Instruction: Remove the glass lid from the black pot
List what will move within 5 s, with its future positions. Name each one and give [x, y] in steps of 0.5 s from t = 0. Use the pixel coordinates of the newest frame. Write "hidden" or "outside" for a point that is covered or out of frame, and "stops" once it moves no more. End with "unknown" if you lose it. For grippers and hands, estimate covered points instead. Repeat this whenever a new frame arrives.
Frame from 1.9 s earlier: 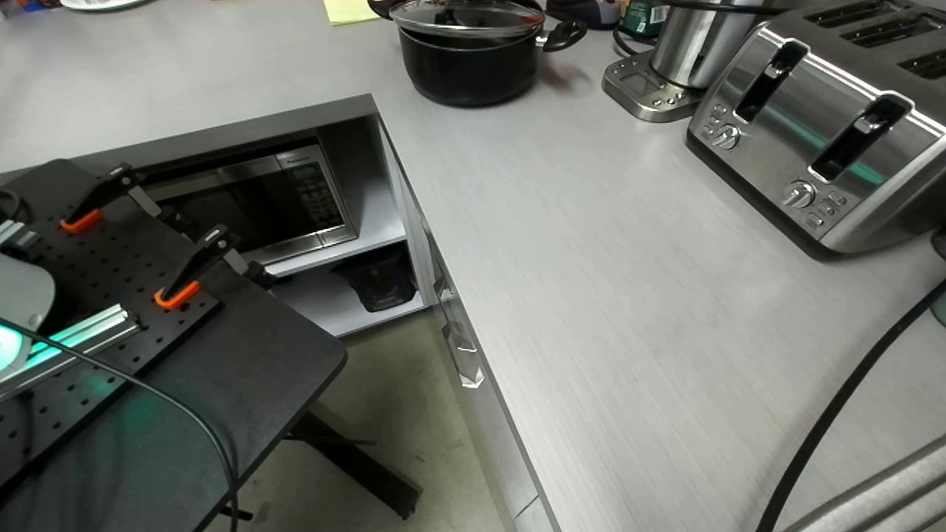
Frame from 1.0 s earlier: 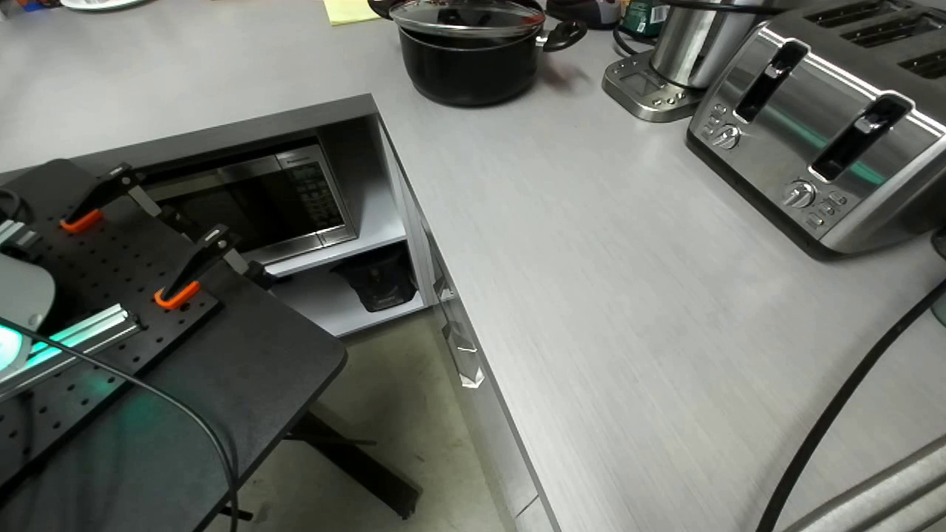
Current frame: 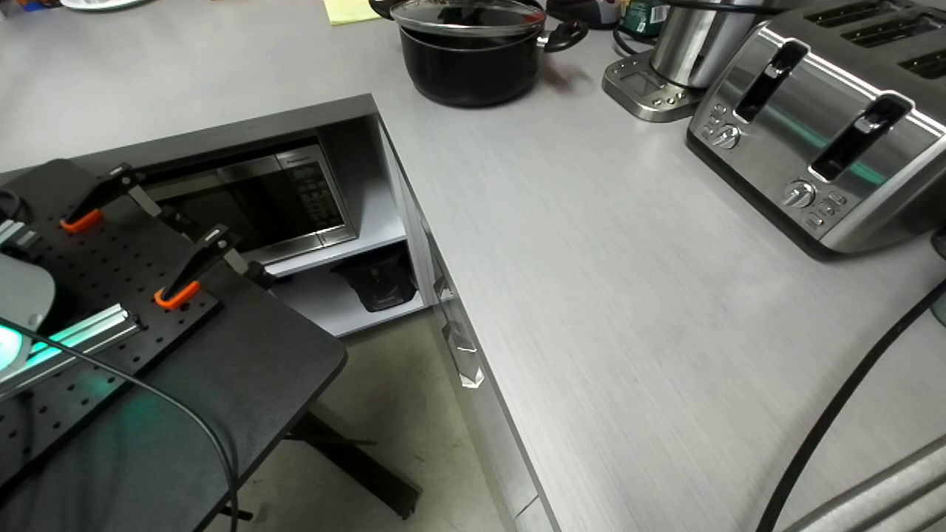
glass lid: [467, 13] hidden hidden hidden [245, 0] [269, 11] [269, 17] [278, 27] [288, 37] stops

